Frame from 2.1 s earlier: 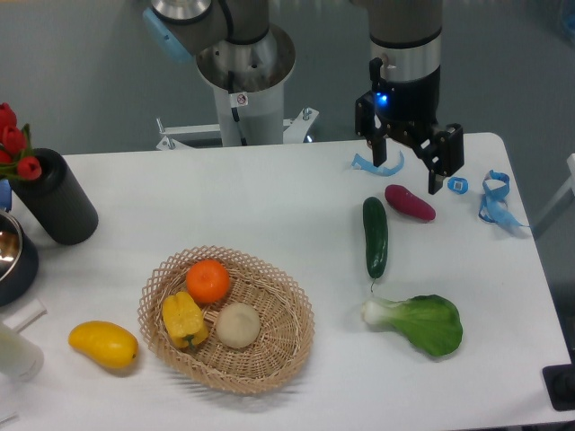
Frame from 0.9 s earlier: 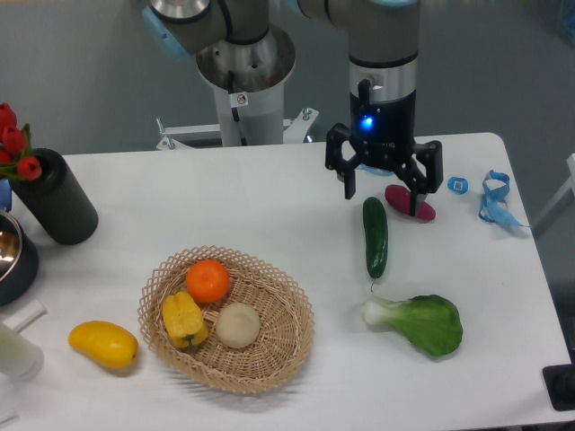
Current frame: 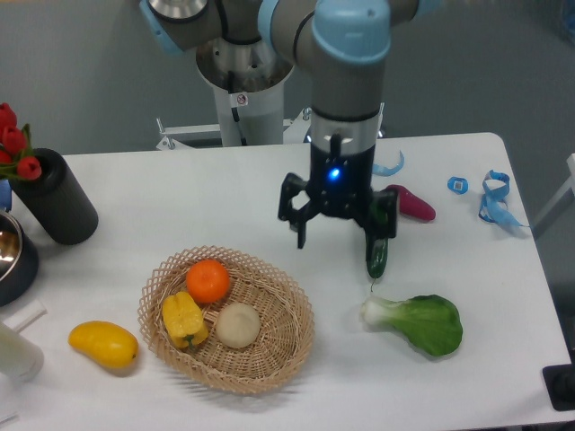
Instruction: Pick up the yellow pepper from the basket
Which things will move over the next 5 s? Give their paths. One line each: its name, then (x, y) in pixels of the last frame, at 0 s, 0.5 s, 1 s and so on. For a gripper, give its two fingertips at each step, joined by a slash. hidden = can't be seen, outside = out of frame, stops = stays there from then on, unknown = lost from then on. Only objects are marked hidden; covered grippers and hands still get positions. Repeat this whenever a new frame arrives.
gripper: (374, 250)/(310, 240) (302, 282)/(242, 272) (248, 299)/(192, 295) (229, 308)/(175, 305) (219, 316)/(166, 312) (216, 321)/(165, 317) (213, 322)/(163, 319) (213, 323)/(163, 320) (203, 325)/(171, 323) (199, 326)/(173, 324) (209, 328)/(182, 325)

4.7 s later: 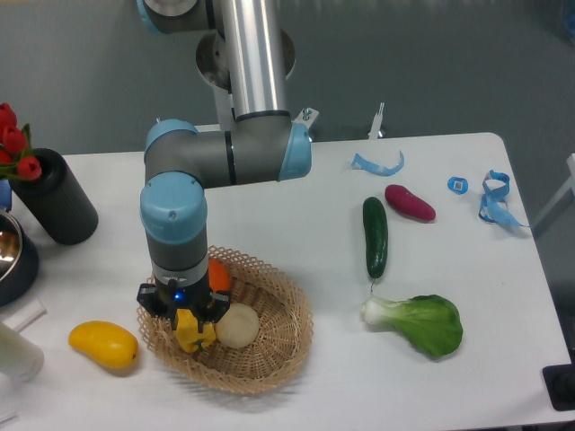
gripper: (200, 328)/(173, 326) (213, 329)/(183, 326) (236, 320)/(180, 317) (244, 319)/(188, 317) (244, 322)/(192, 322) (233, 321)/(182, 330) (236, 338)/(181, 344) (239, 330)/(184, 336) (233, 326)/(180, 338) (233, 328)/(181, 344) (224, 314)/(173, 329)

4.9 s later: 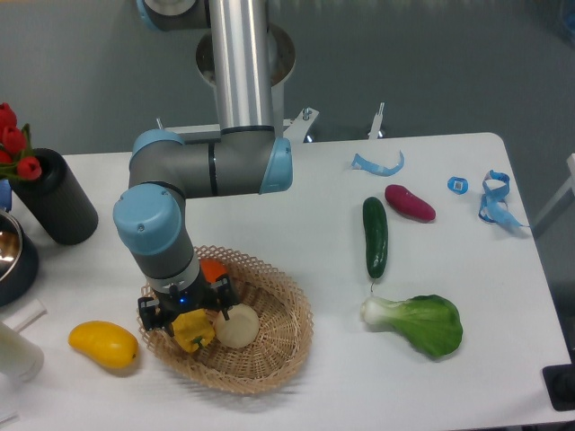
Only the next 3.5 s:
yellow bell pepper: (190, 326) (190, 326) (190, 326) (190, 328) (201, 331) (243, 327) (316, 309) (358, 298)
gripper: (225, 315)/(175, 330) (220, 319)/(170, 334) (220, 318)/(170, 333) (211, 323)/(175, 334) (208, 332)/(179, 338) (254, 330)/(222, 332) (361, 307)/(328, 301) (380, 301)/(348, 294)

